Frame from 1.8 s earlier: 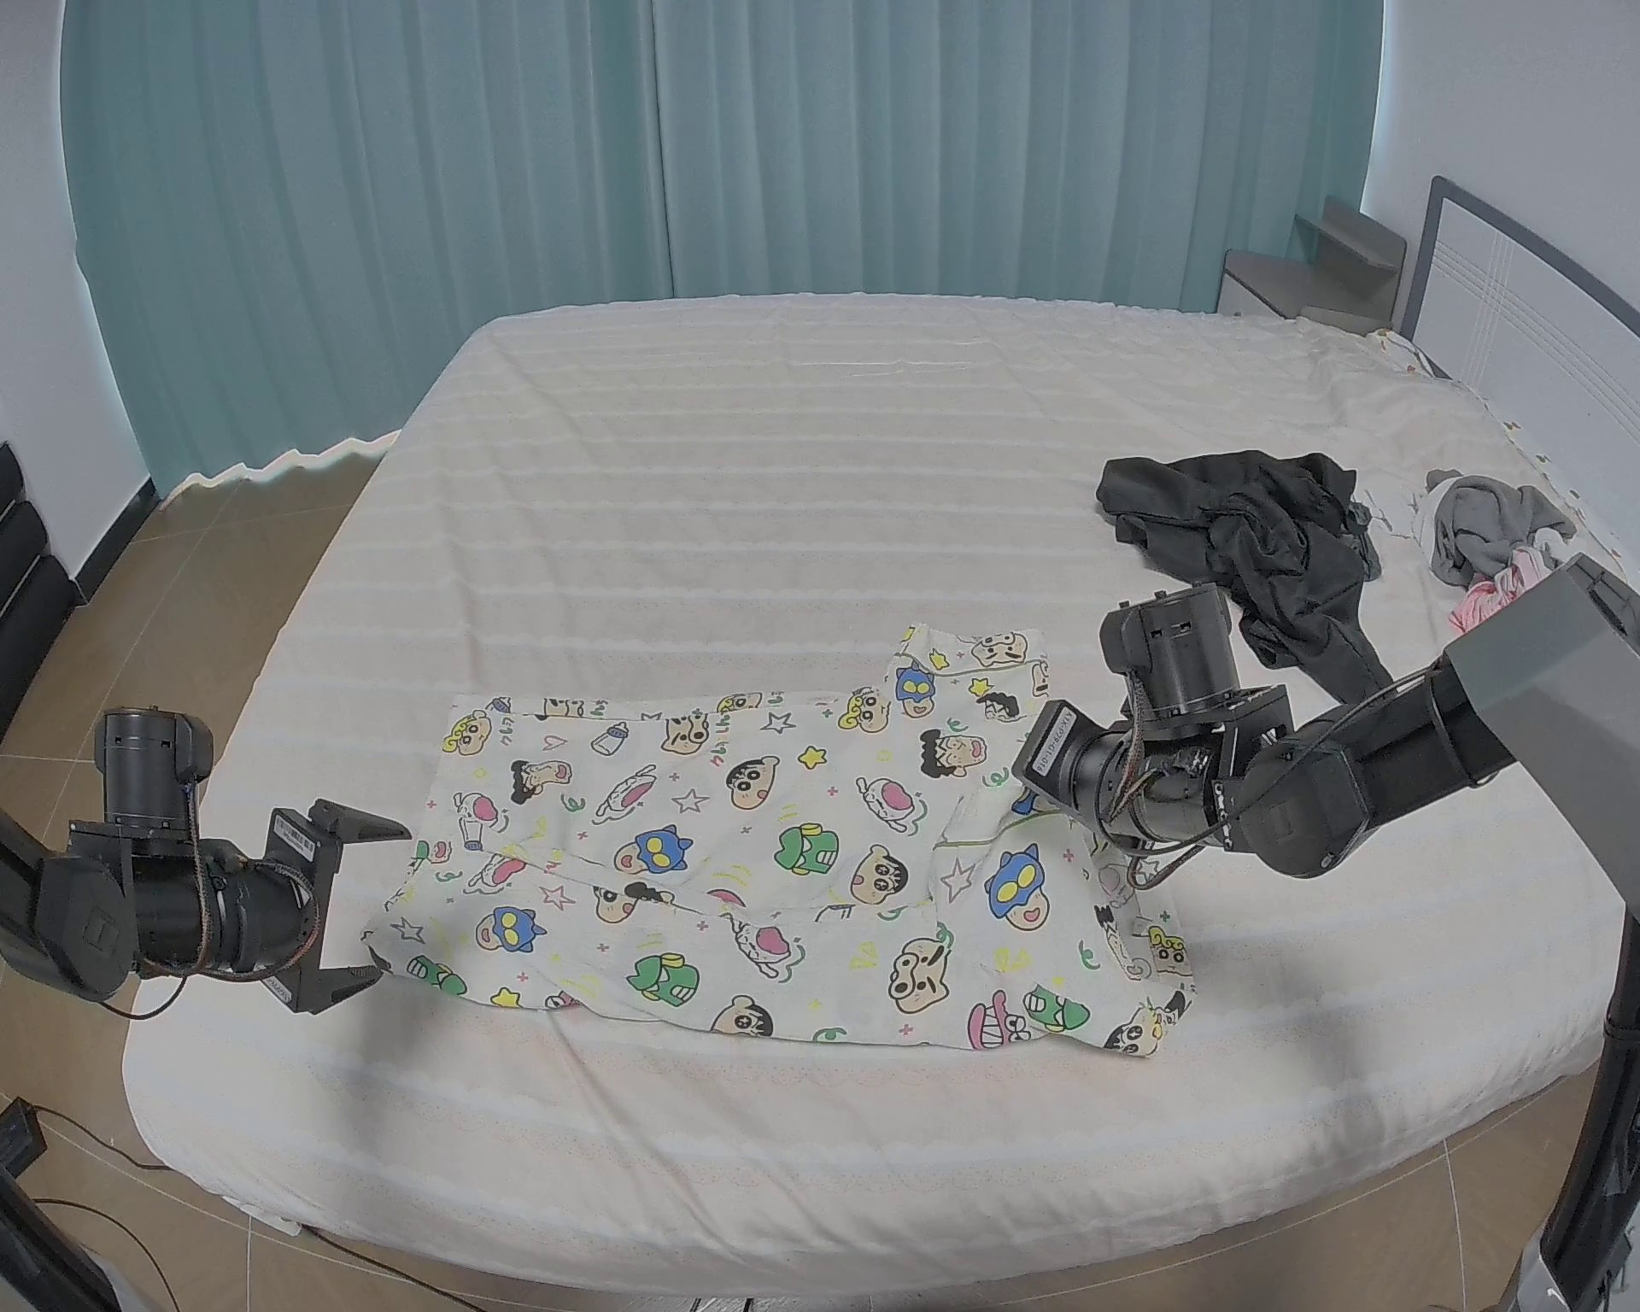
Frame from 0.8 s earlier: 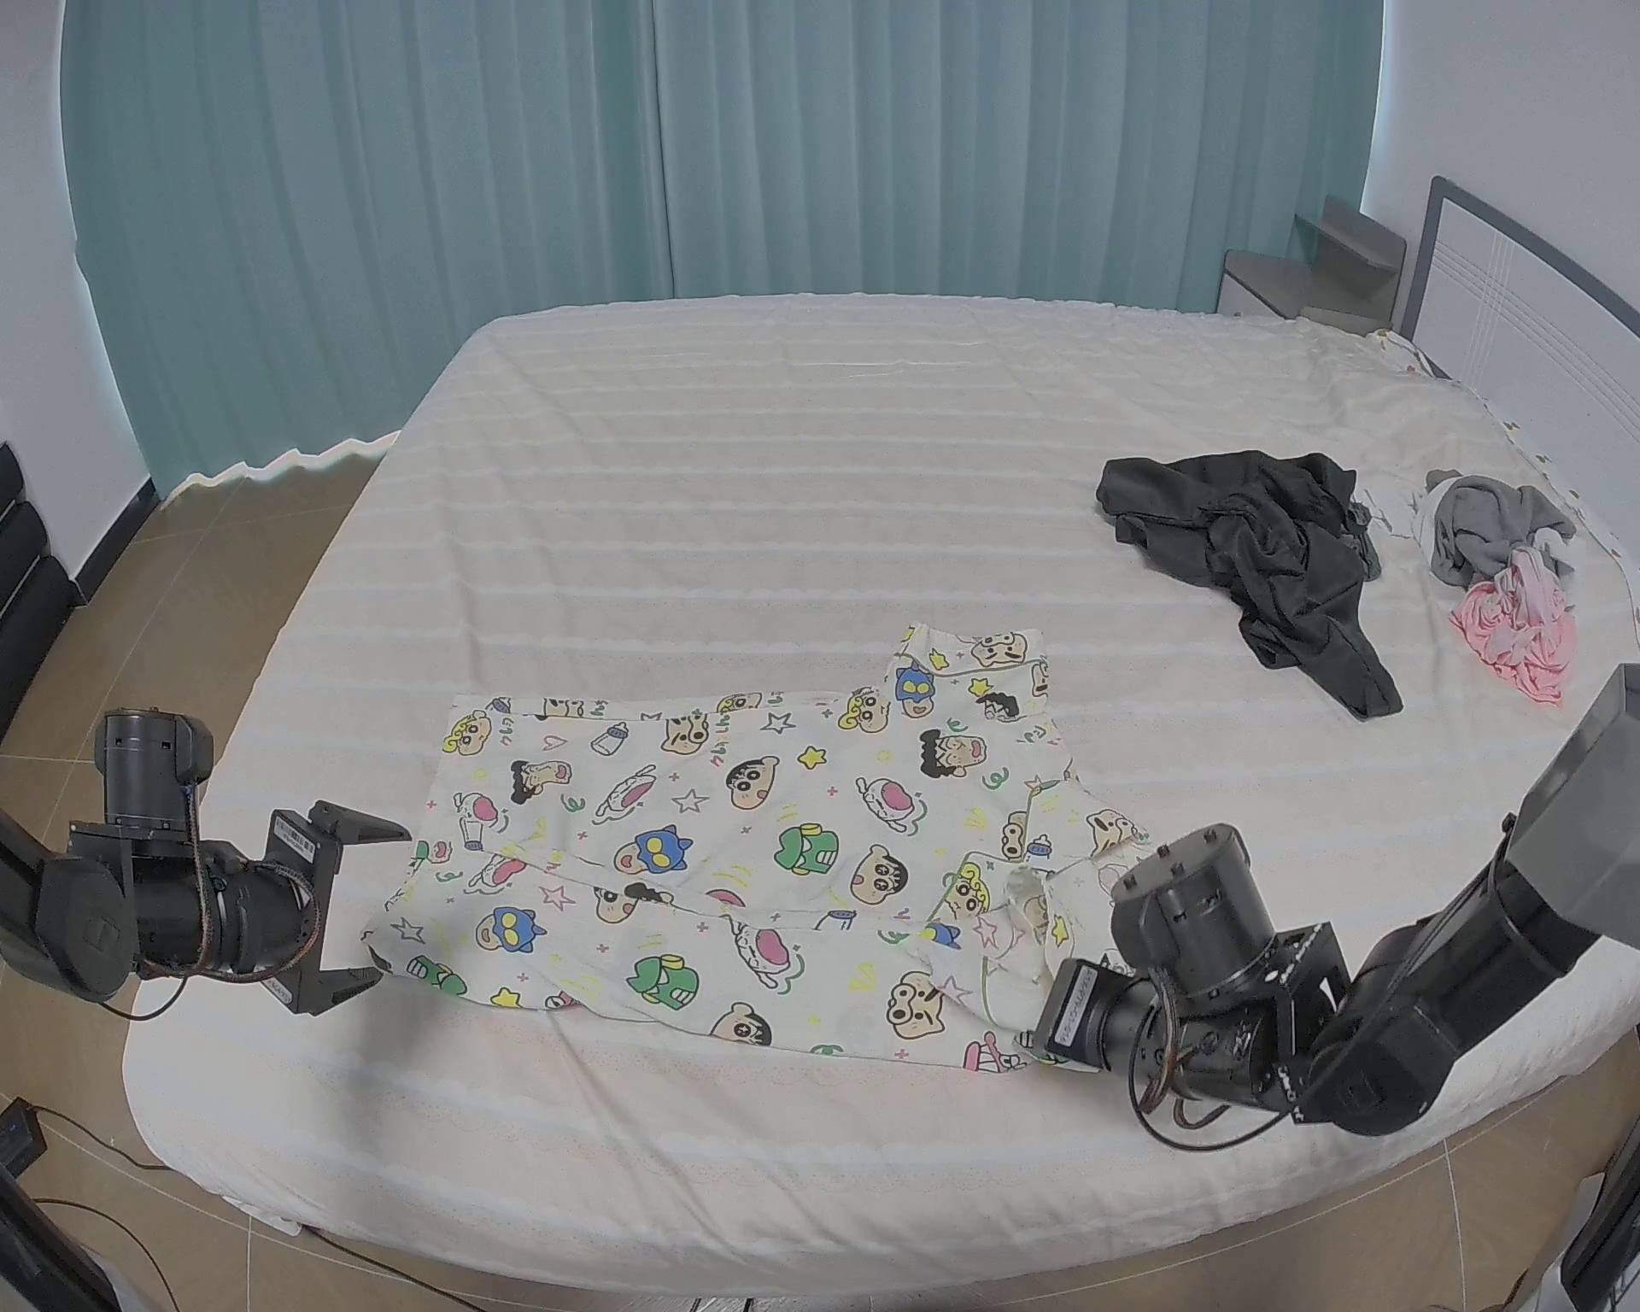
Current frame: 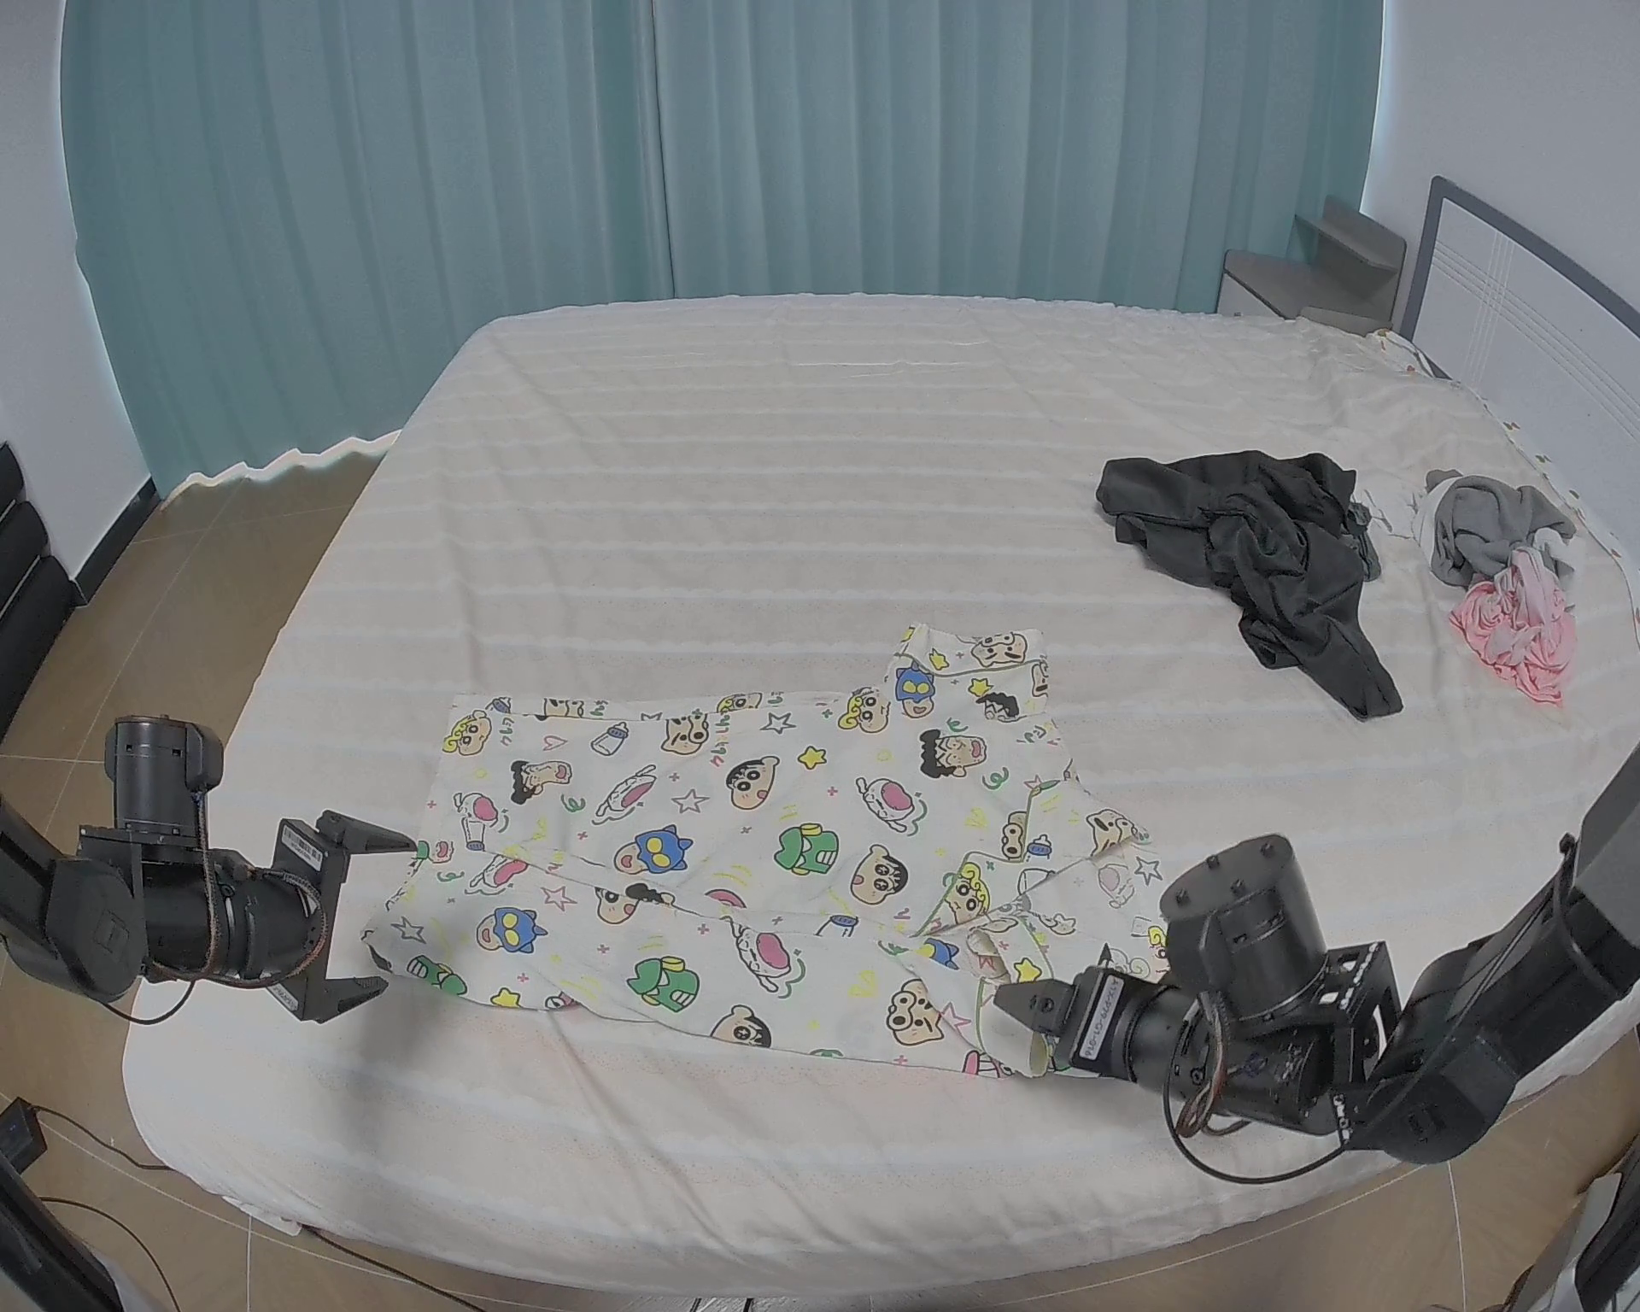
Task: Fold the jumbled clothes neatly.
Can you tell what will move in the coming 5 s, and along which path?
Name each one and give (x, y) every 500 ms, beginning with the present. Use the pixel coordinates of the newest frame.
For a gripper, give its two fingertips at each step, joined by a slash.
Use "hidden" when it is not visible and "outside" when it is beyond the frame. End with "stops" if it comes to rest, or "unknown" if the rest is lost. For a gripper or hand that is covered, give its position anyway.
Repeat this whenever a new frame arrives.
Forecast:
robot's right gripper: (1002, 981)/(1121, 1021) (980, 908)/(1119, 898) (984, 940)/(1112, 906) (1101, 958)/(1228, 922) (1168, 1030)/(1292, 993) (1113, 1019)/(1242, 999) (1081, 1029)/(1211, 1002) (1048, 1017)/(1175, 988) (987, 1014)/(1116, 982) (992, 1041)/(1118, 1006) (999, 984)/(1126, 964)

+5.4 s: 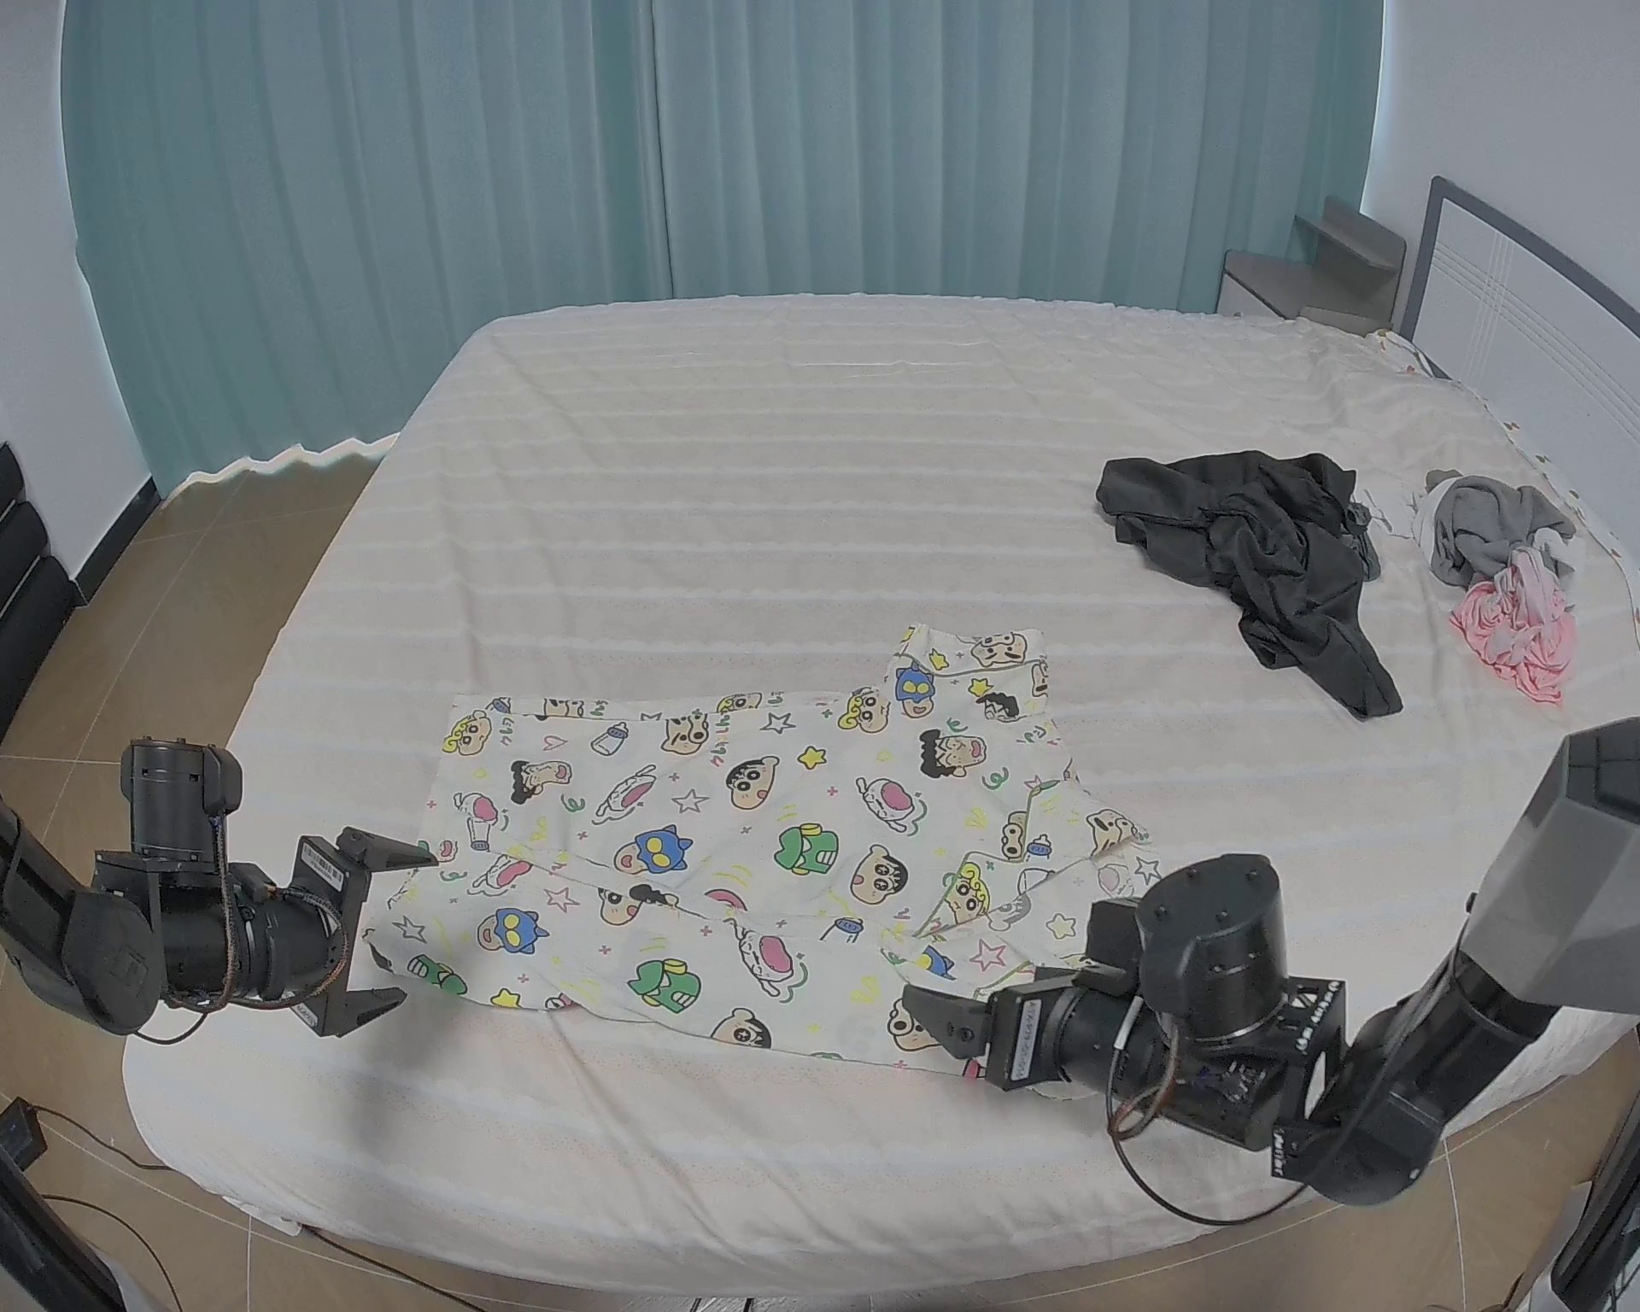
robot's right gripper: (911, 977)/(1037, 963) (950, 910)/(1056, 932) (979, 888)/(1079, 928) (966, 971)/(1066, 1015) (974, 960)/(1045, 1044) (983, 925)/(1042, 1019) (1006, 987)/(1009, 991) (1024, 936)/(1027, 939) (1015, 869)/(1020, 871) (990, 911)/(1000, 913) (914, 913)/(1046, 938)

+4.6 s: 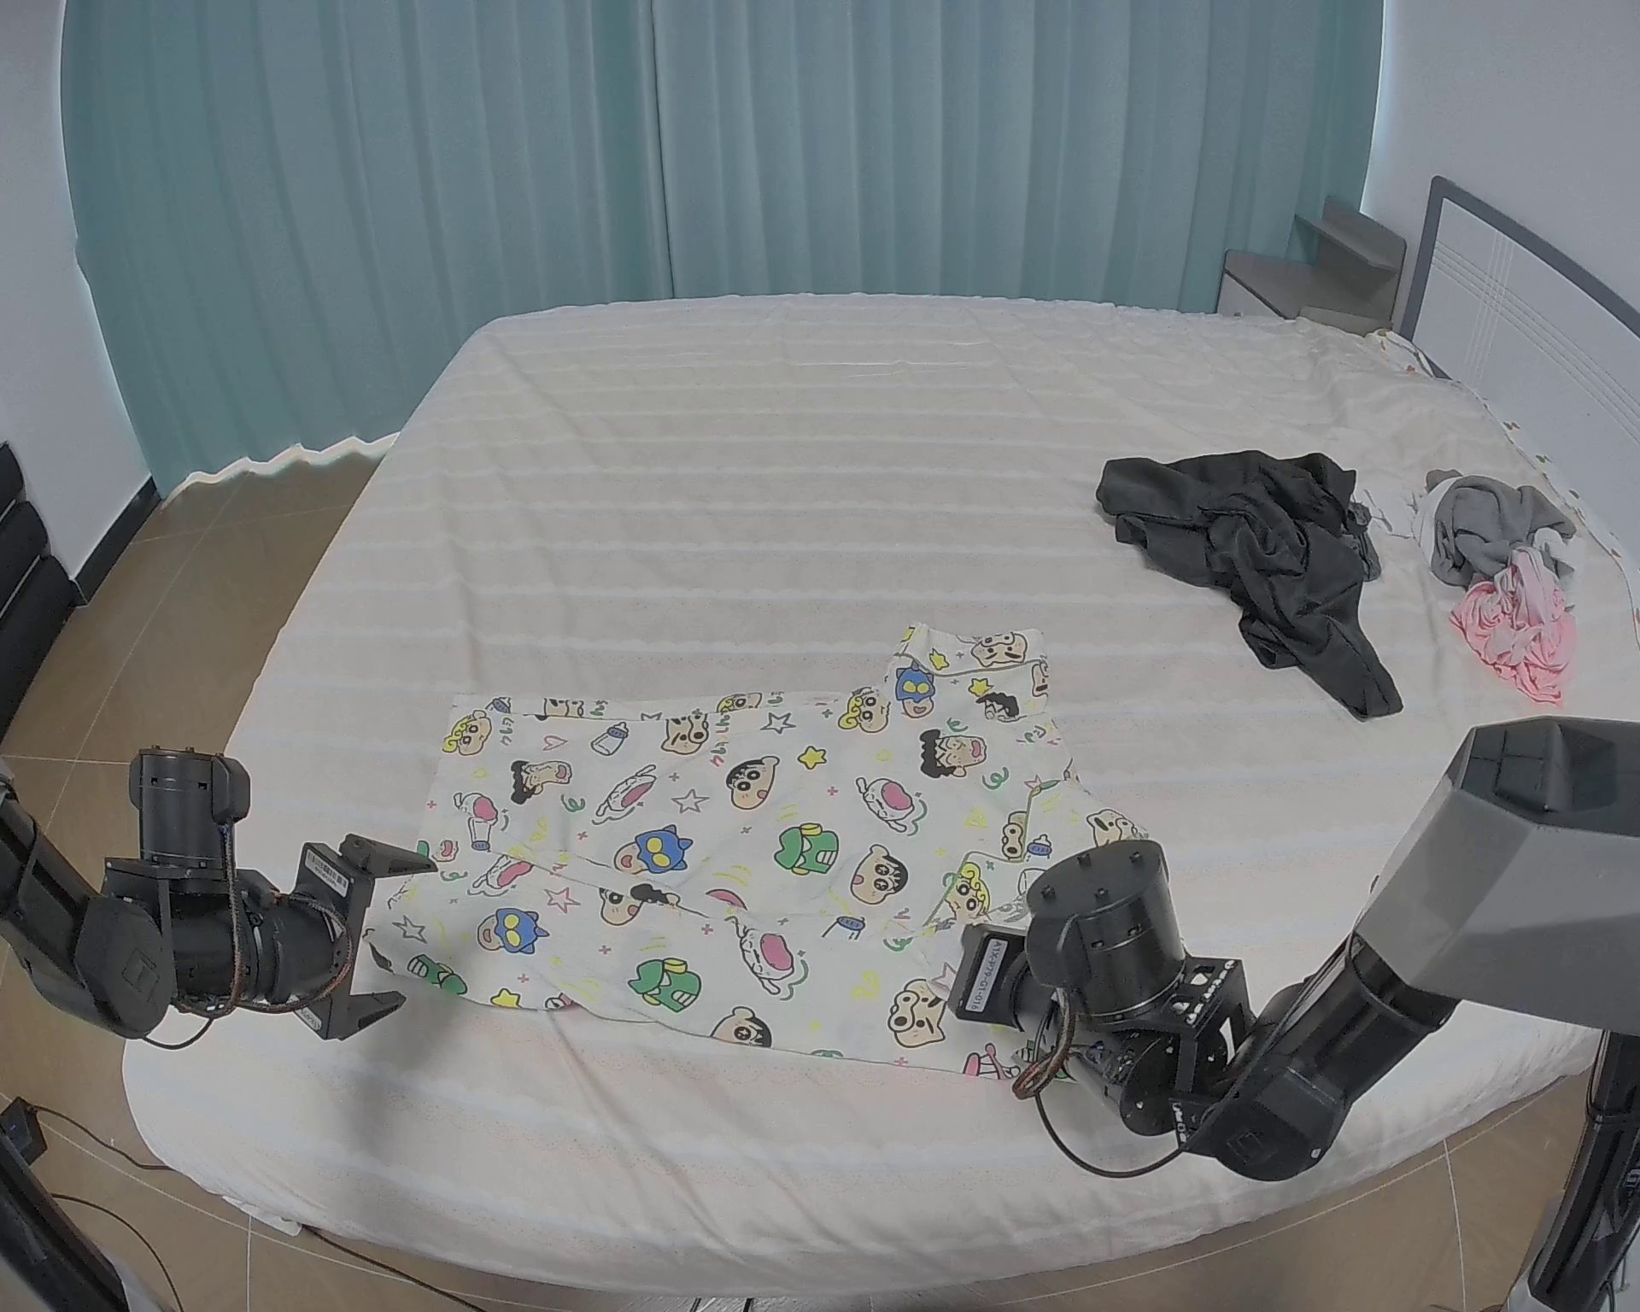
robot's right gripper: (972, 917)/(1011, 925) (927, 914)/(1059, 939) (979, 884)/(1091, 930) (998, 911)/(1092, 973) (1046, 936)/(1131, 999) (980, 883)/(1068, 939) (910, 921)/(1005, 964) (854, 983)/(952, 1016) (842, 1018)/(938, 1052) (938, 1063)/(1043, 1076) (985, 1008)/(1088, 1033)

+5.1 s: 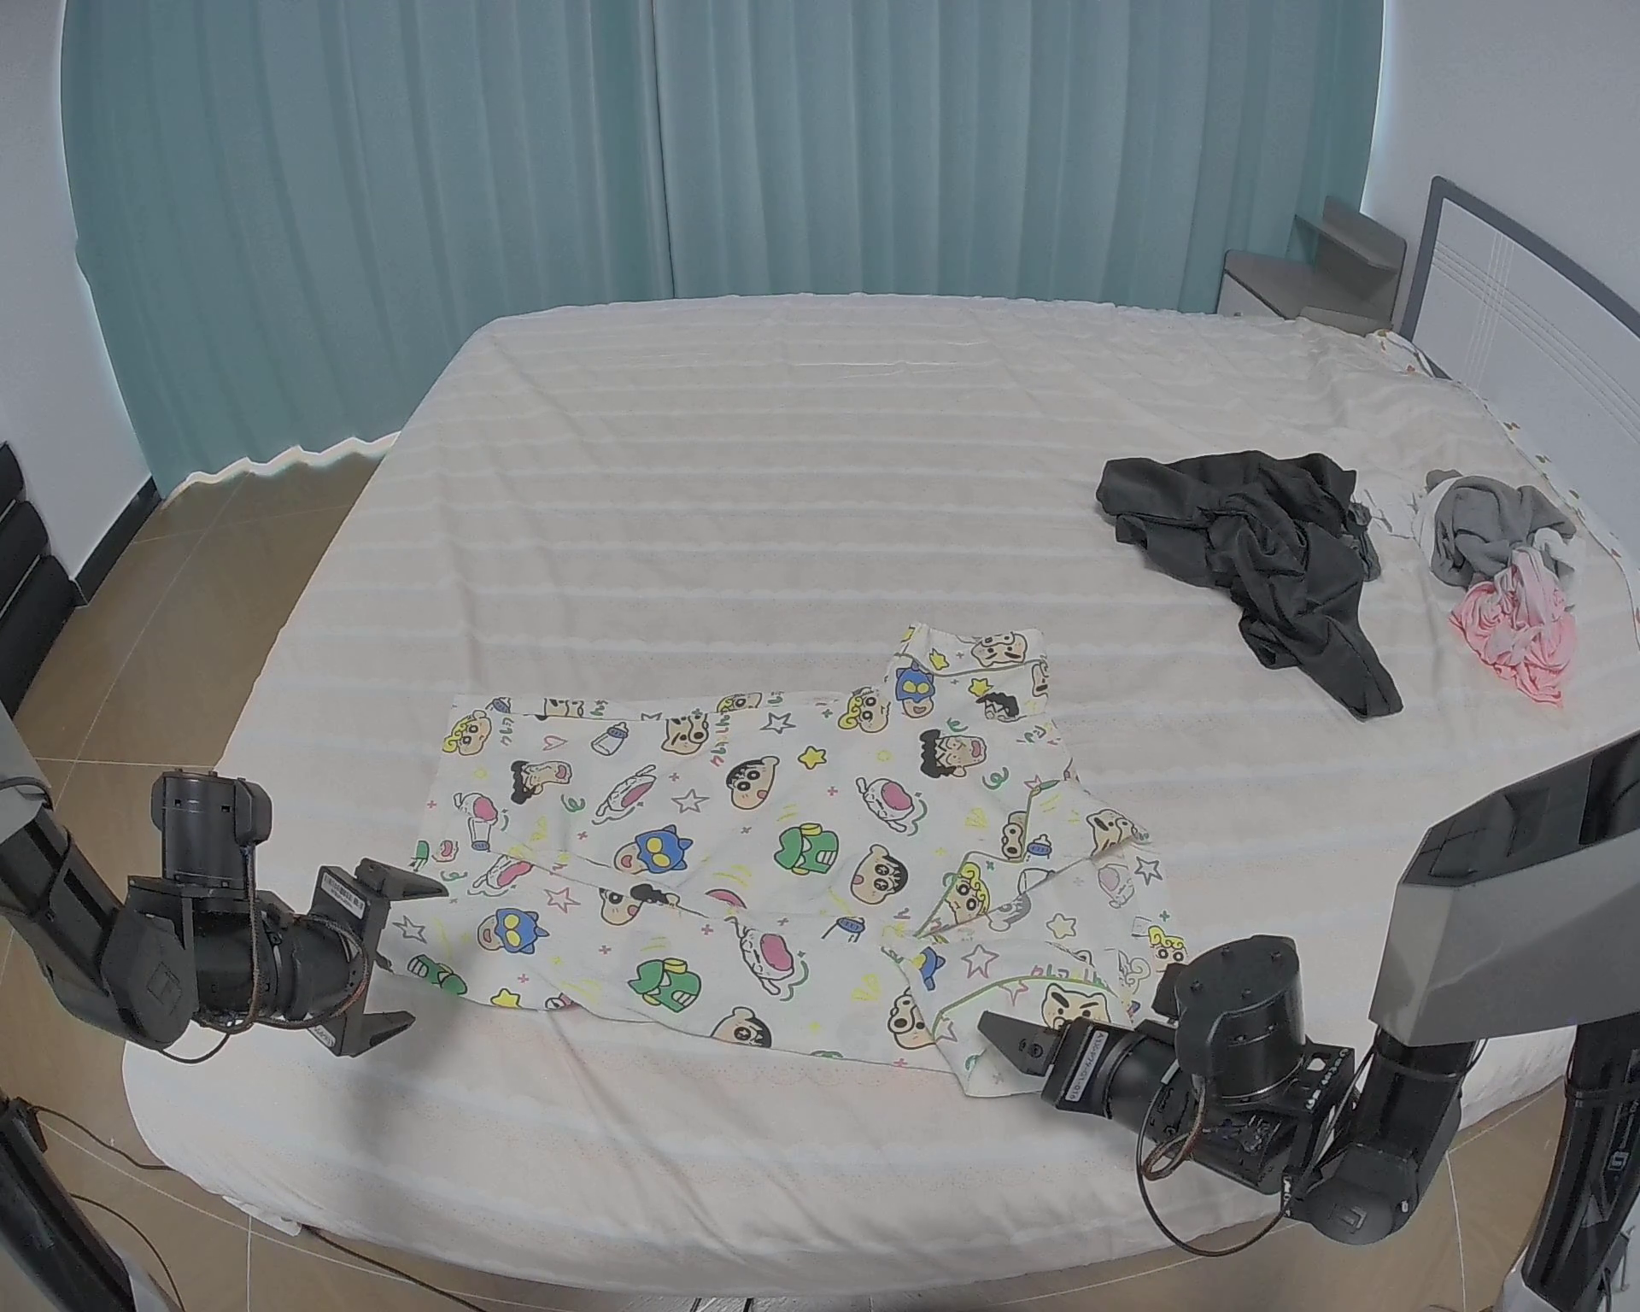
robot's right gripper: (988, 1004)/(1091, 1029) (1055, 1004)/(1066, 1007) (1069, 1003)/(1075, 1003) (1092, 1006)/(1097, 1007) (1101, 1058)/(1106, 1057) (1086, 1100)/(1095, 1099) (954, 1129)/(1076, 1095) (810, 1000)/(936, 991) (765, 988)/(887, 984) (754, 957)/(875, 960) (772, 884)/(890, 899)

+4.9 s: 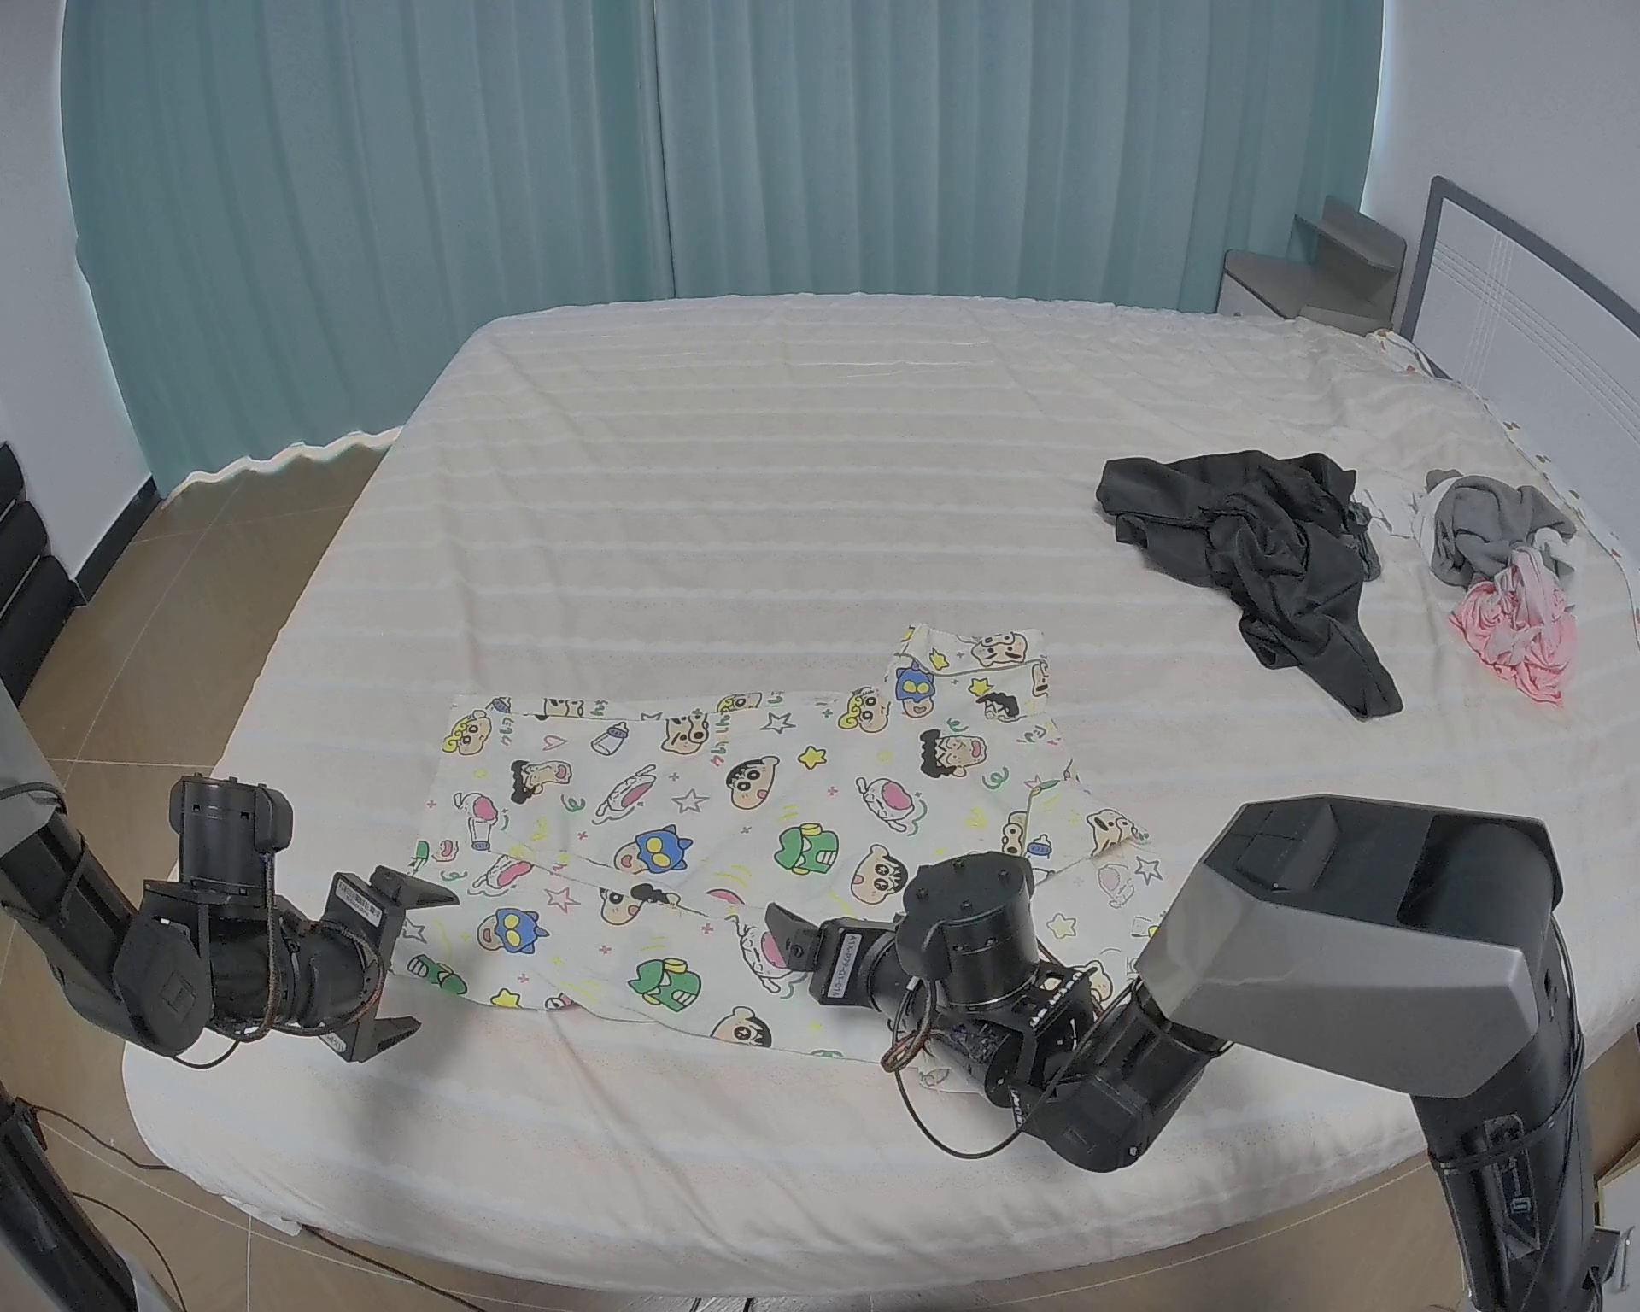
robot's left gripper: (412, 1015)/(444, 897) (406, 1003)/(439, 884) (343, 889)/(419, 823) (379, 845)/(459, 842) (420, 867)/(492, 861) (432, 857)/(503, 845) (430, 852)/(502, 842) (448, 868)/(458, 866) (414, 881)/(417, 880) (398, 913)/(402, 913) (394, 922)/(399, 922)
robot's right gripper: (774, 897)/(893, 910) (763, 860)/(881, 880) (871, 782)/(982, 821) (999, 824)/(1092, 877) (997, 871)/(1093, 916) (986, 893)/(1084, 934) (983, 901)/(1081, 941) (974, 919)/(1074, 956) stops

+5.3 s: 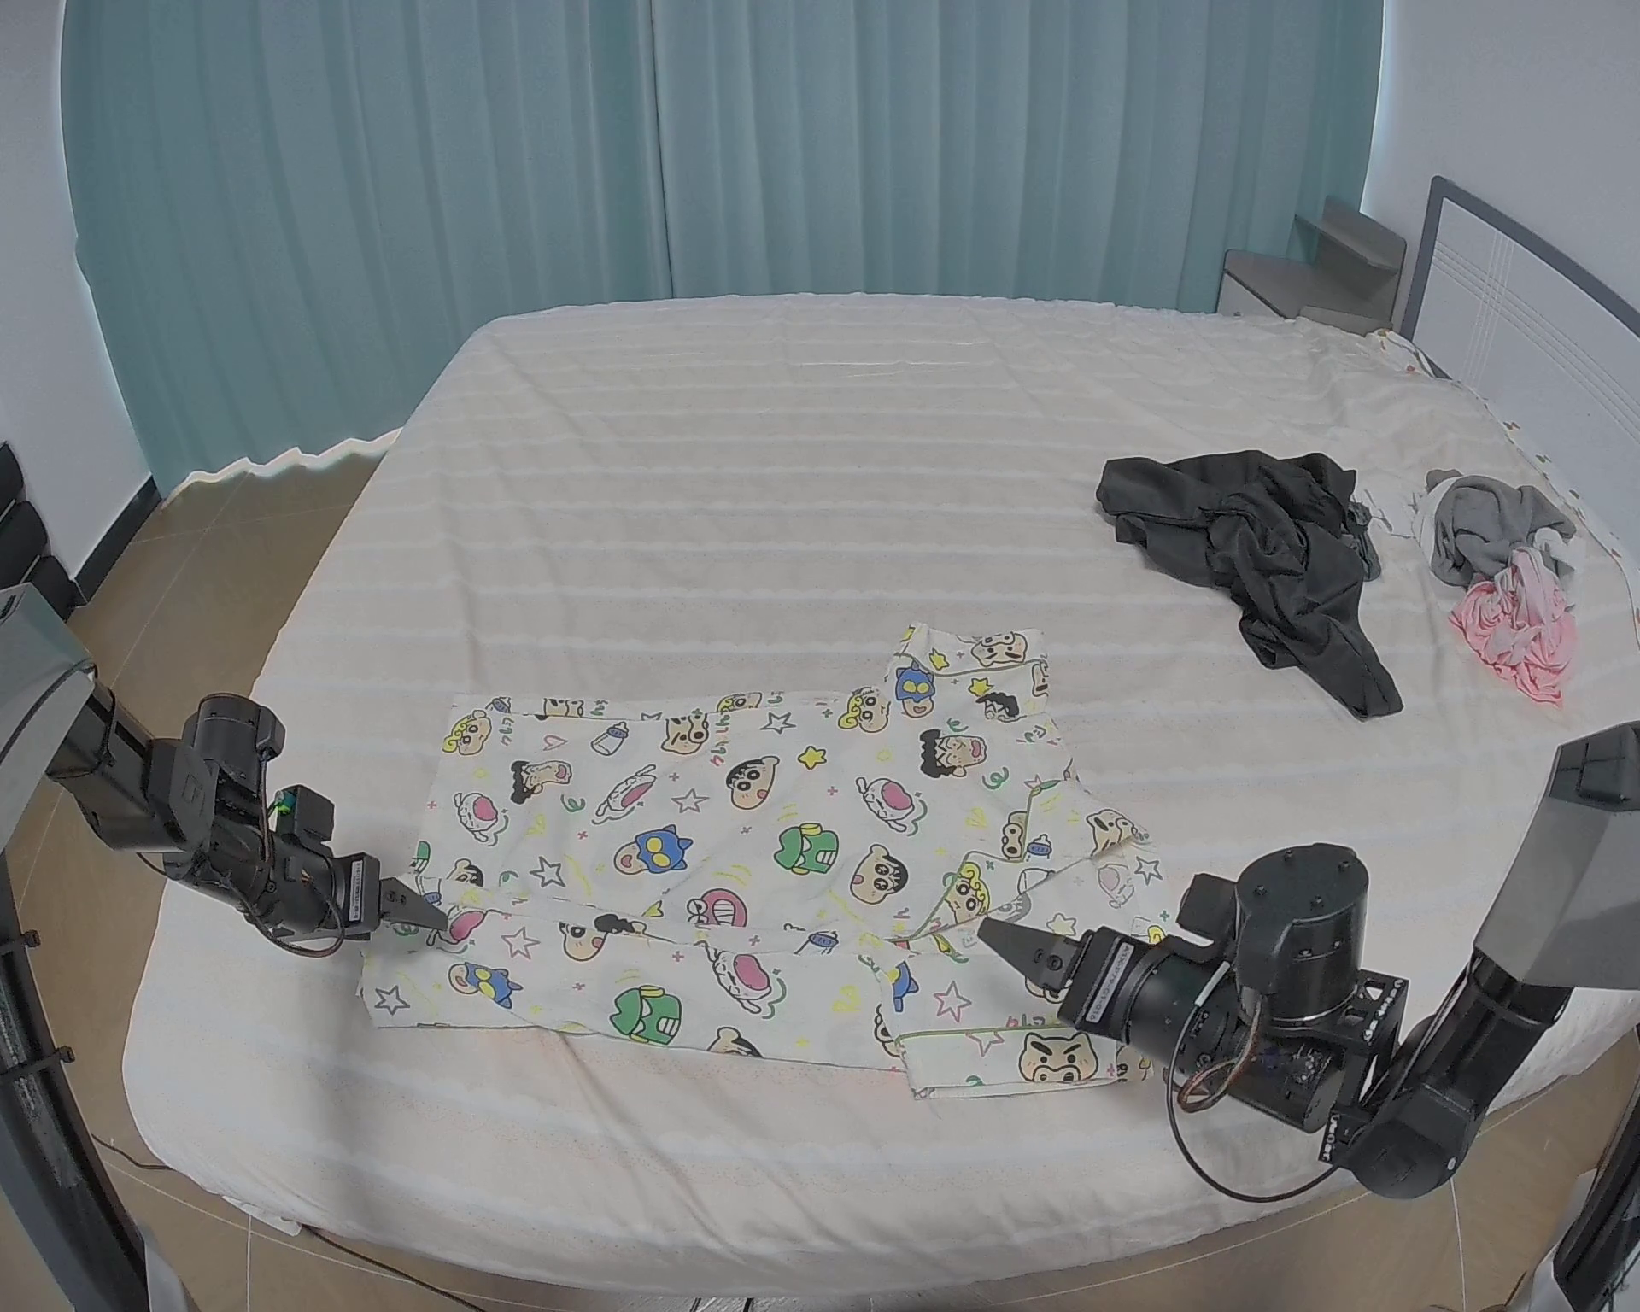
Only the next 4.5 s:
robot's left gripper: (363, 930)/(434, 919) (340, 920)/(414, 885) (326, 924)/(395, 885) (326, 925)/(394, 880) (323, 926)/(391, 880) (324, 927)/(392, 882) (337, 953)/(404, 899) (393, 1034)/(459, 937) (405, 1039)/(465, 948) (419, 1034)/(468, 934)
robot's right gripper: (989, 911)/(1087, 948) (1052, 898)/(1142, 917) (1031, 909)/(1113, 924) (1057, 938)/(1063, 939) (1068, 898)/(1071, 899) (1085, 850)/(1088, 851) (1055, 850)/(1111, 863) (1091, 832)/(1172, 874) (1052, 874)/(1133, 934) (1047, 890)/(1129, 948)

